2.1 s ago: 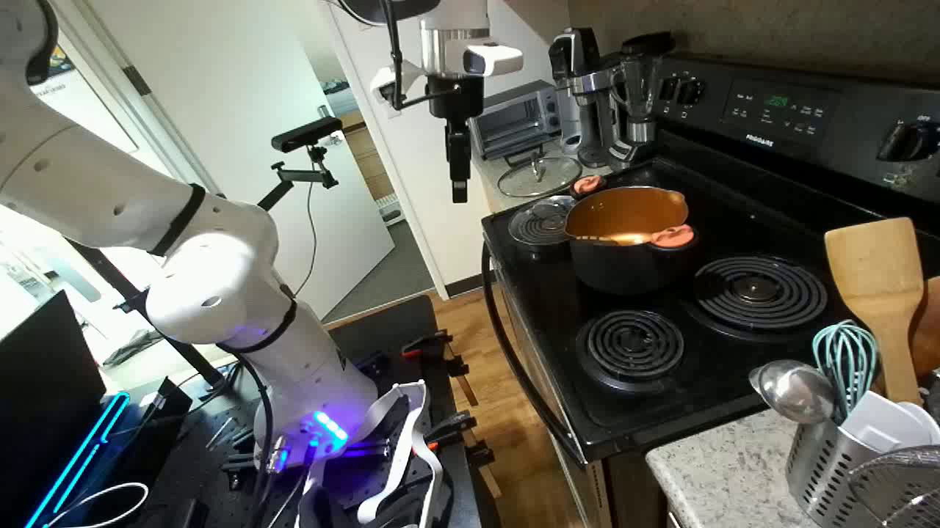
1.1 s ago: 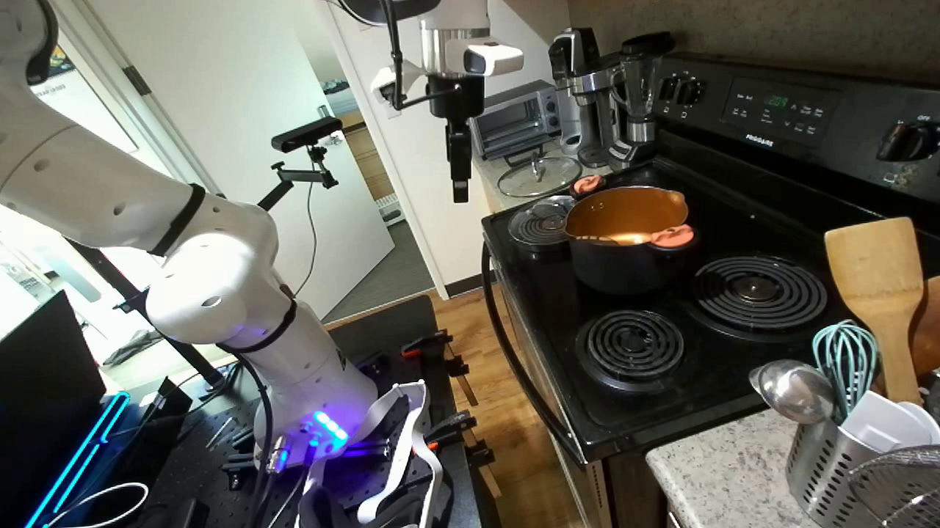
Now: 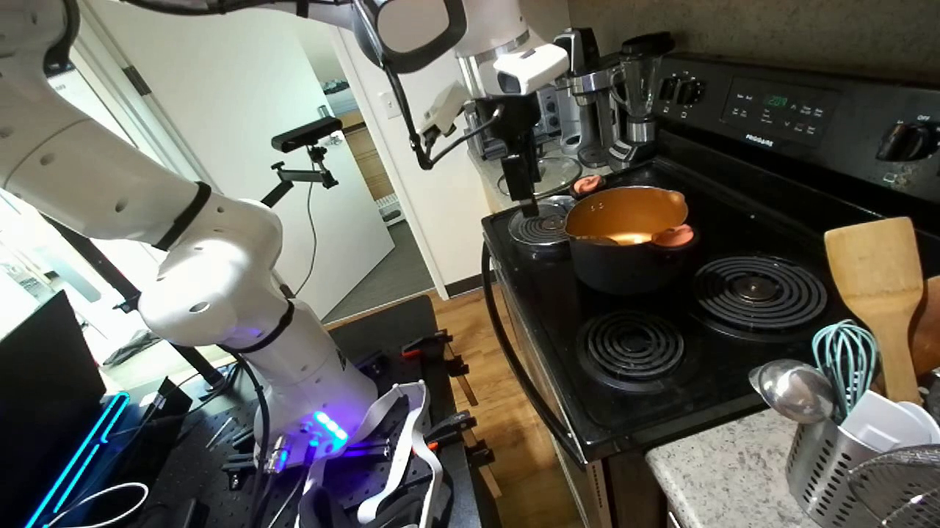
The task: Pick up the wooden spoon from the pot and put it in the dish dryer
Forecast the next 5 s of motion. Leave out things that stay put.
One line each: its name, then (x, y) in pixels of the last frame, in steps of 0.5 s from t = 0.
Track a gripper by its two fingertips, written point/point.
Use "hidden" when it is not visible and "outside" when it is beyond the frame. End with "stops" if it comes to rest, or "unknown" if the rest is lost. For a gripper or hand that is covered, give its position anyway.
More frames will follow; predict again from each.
gripper: (534, 213)/(535, 181) (533, 216)/(534, 184) (539, 230)/(542, 197) (563, 250)/(566, 214) (575, 262)/(576, 225) (576, 257)/(574, 219) (571, 248)/(568, 210) (571, 240)/(566, 202) (566, 252)/(567, 213) (581, 246)/(588, 202) (591, 261)/(600, 216)

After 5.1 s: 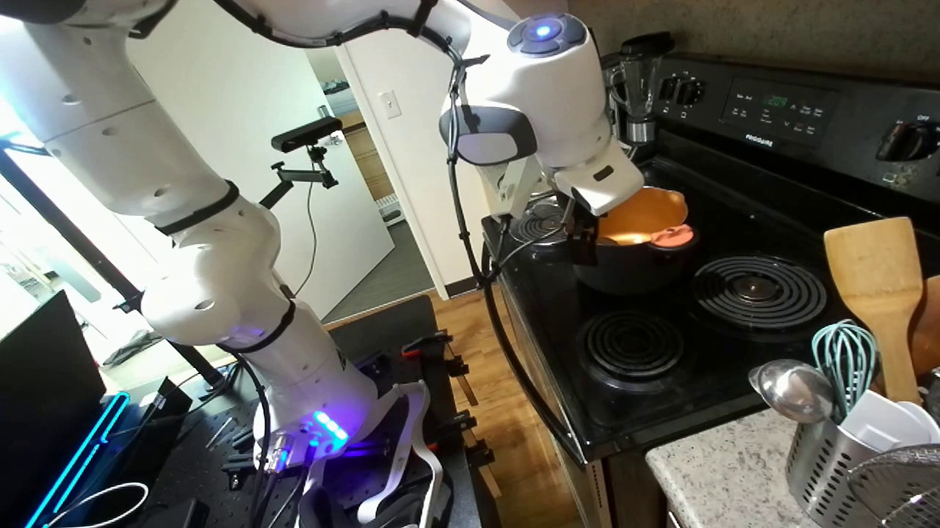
wooden spoon: (611, 242) (611, 242) (611, 242) (611, 242) (612, 242) (617, 239) (623, 232) (624, 226) (625, 215) (623, 238) (624, 241)
gripper: (592, 264)/(601, 219) (595, 267)/(598, 225) (593, 263)/(594, 221) (596, 260)/(597, 218) (601, 253)/(603, 216) (606, 247)/(608, 234) (615, 228)/(615, 222) (617, 220)/(618, 214) (628, 180)/(628, 174) (633, 166)/(633, 159) (633, 165)/(634, 158)

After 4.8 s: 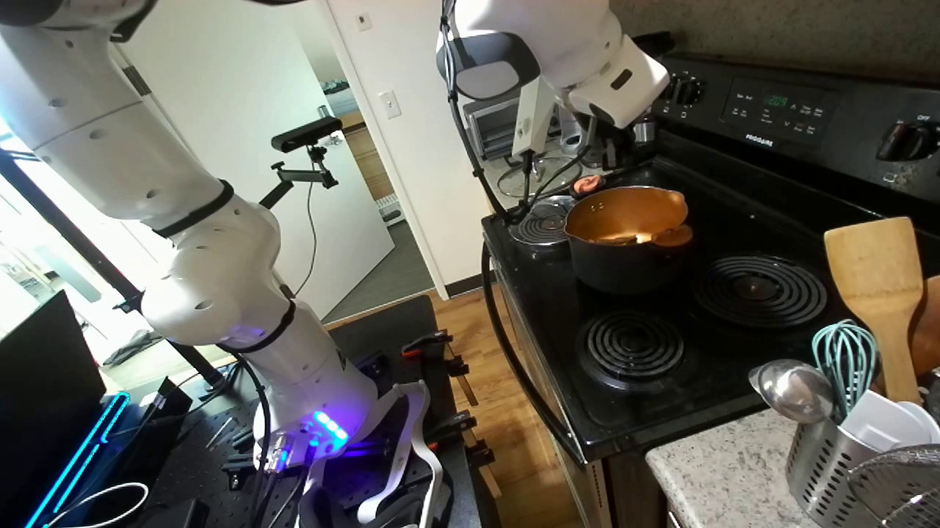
wooden spoon: (624, 241) (624, 241) (624, 241) (624, 241) (624, 241) (624, 241) (624, 241) (624, 241) (628, 239) (632, 232) (636, 213)
gripper: (633, 166)/(634, 159) (633, 164)/(633, 158) (630, 179)/(629, 145) (617, 208)/(616, 163) (597, 251)/(597, 210) (598, 268)/(599, 227) (614, 273)/(610, 236) (619, 257)/(618, 242) (625, 239)/(624, 232) (628, 229)/(628, 223) (631, 192)/(630, 187)

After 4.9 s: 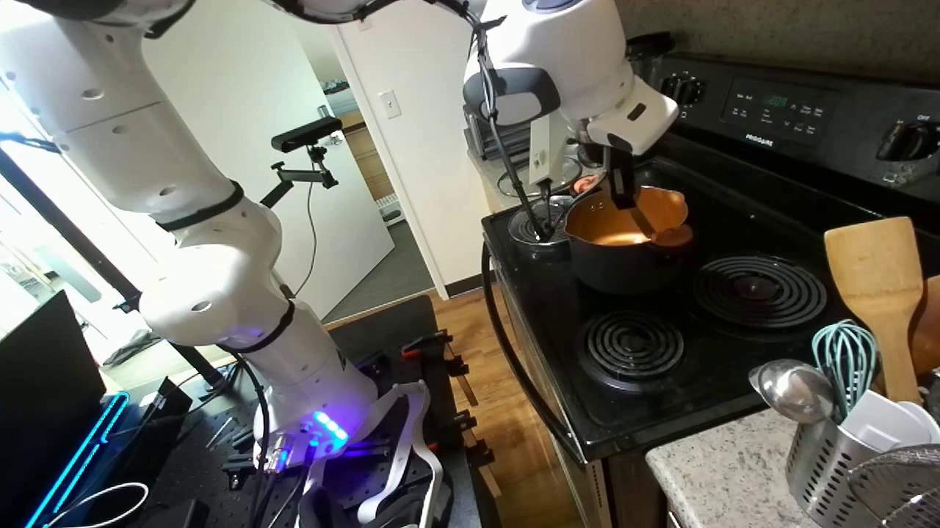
wooden spoon: (636, 216) (639, 198) (640, 176) (646, 148) (653, 138) (657, 129) (648, 128) (650, 114) (665, 102) (683, 114) (700, 127)
gripper: (631, 197)/(630, 192) (631, 178)/(630, 173) (634, 157)/(633, 152) (634, 128)/(633, 122) (635, 116)/(635, 110) (628, 105)/(629, 98) (611, 103)/(612, 97) (612, 99)/(614, 92) (619, 55)/(622, 46) (604, 71)/(610, 62) (625, 87)/(633, 77)

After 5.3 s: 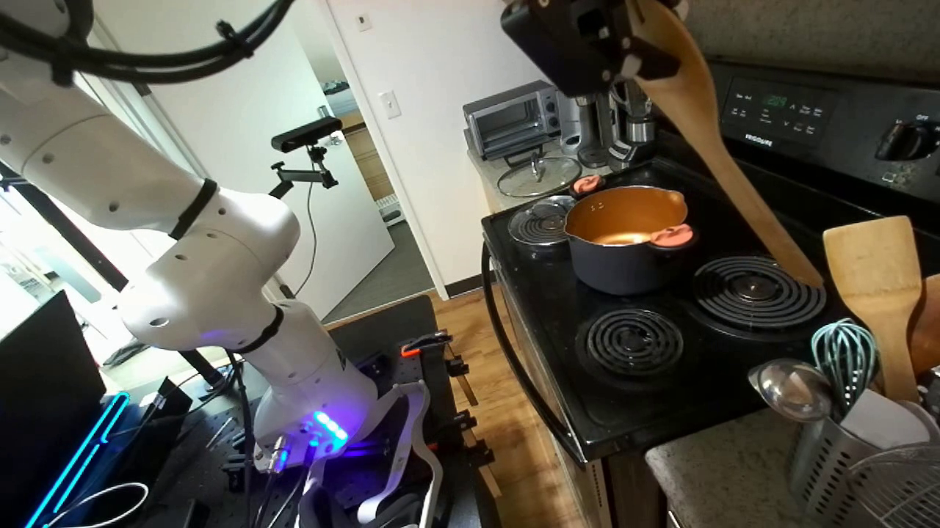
wooden spoon: (709, 133) (801, 177) (823, 234) (834, 253) (845, 243) (854, 234) (848, 231) (843, 228) (842, 235) (855, 268) (867, 301)
flat wooden spatula: (881, 301) (881, 301) (887, 300) (896, 301) (898, 305) (899, 308) (898, 308) (898, 308) (896, 309) (889, 315) (882, 320)
gripper: (675, 86)/(685, 74) (783, 128)/(795, 115) (796, 195)/(808, 184) (812, 220)/(826, 209) (816, 220)/(829, 208) (835, 162)/(849, 149) (831, 136)/(843, 124) (829, 155)/(840, 143) (824, 200)/(835, 190) (822, 252)/(833, 243) (846, 267)/(858, 258)

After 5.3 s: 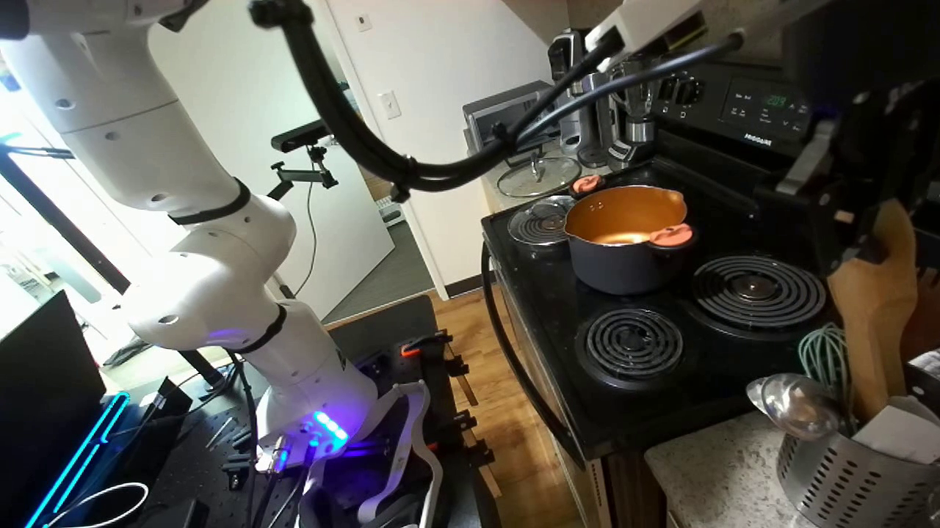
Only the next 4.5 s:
wooden spoon: (875, 323) (877, 326) (876, 324) (883, 326) (896, 333) (905, 342) (910, 349) (907, 359) (903, 371) (899, 381)
teal whisk: (834, 384) (831, 383) (830, 383) (830, 383) (830, 383) (830, 383) (830, 383) (825, 384) (818, 386) (812, 387)
gripper: (867, 269)/(879, 260) (875, 278)/(887, 269) (869, 260)/(880, 251) (883, 260)/(895, 253) (905, 274)/(918, 267) (920, 297)/(932, 291) (930, 307)/outside (927, 319)/(939, 314) (911, 346)/(922, 342) (915, 351)/(921, 348)

